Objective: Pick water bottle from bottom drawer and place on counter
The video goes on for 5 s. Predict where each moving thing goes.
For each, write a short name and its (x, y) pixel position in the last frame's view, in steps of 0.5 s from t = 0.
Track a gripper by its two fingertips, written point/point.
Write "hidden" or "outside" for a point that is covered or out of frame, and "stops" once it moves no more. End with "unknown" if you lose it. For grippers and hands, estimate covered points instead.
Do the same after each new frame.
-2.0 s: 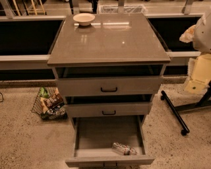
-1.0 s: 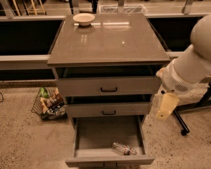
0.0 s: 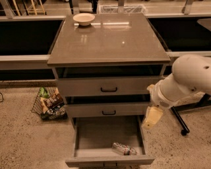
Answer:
robot gripper: (144, 127)/(147, 88) (144, 136)/(147, 100) (140, 140)/(144, 107) (136, 143)/(139, 113) (130, 145)/(133, 118) (130, 146)/(133, 119) (130, 148)/(134, 123) (127, 150)/(130, 126) (125, 152)/(127, 127) (124, 152)/(126, 129) (123, 153)/(125, 129)

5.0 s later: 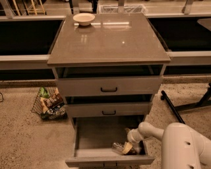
clear plastic water bottle: (124, 149) (124, 149) (126, 148) (127, 146) (127, 146) (129, 142) (131, 137) (130, 135) (131, 131) (131, 122) (131, 112)
robot gripper: (123, 153)/(125, 129) (123, 152)/(125, 130) (122, 151)/(124, 134) (121, 149)/(123, 137) (121, 148)/(123, 138) (125, 146)/(124, 135) (127, 142)/(126, 131) (127, 140)/(125, 129) (127, 136)/(126, 125) (128, 127)/(126, 116) (129, 118)/(126, 107)

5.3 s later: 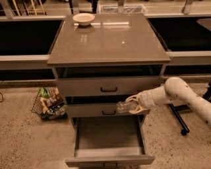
clear plastic water bottle: (131, 106) (138, 91) (141, 74) (140, 68) (141, 52) (141, 37) (136, 29) (130, 24) (128, 23) (127, 24) (123, 28)
robot gripper: (130, 112)/(126, 100) (137, 97)/(132, 85) (142, 81)/(135, 67) (141, 75)/(134, 61) (141, 60)/(133, 45) (141, 46)/(134, 29) (136, 39)/(130, 21) (129, 34)/(125, 16) (124, 32)/(123, 14) (123, 32)/(122, 15) (118, 33)/(121, 18)

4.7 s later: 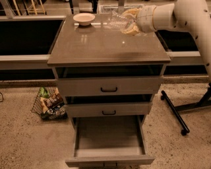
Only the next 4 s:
clear plastic water bottle: (126, 24) (123, 29) (121, 30) (120, 37) (121, 41) (122, 43) (122, 43) (123, 45) (124, 47)
robot gripper: (122, 32)/(122, 15) (117, 34)/(121, 19) (117, 36)/(120, 21) (114, 41)/(118, 28) (115, 45)/(118, 32) (116, 46)/(118, 34) (116, 47)/(118, 35) (116, 51)/(120, 33) (118, 55)/(128, 24)

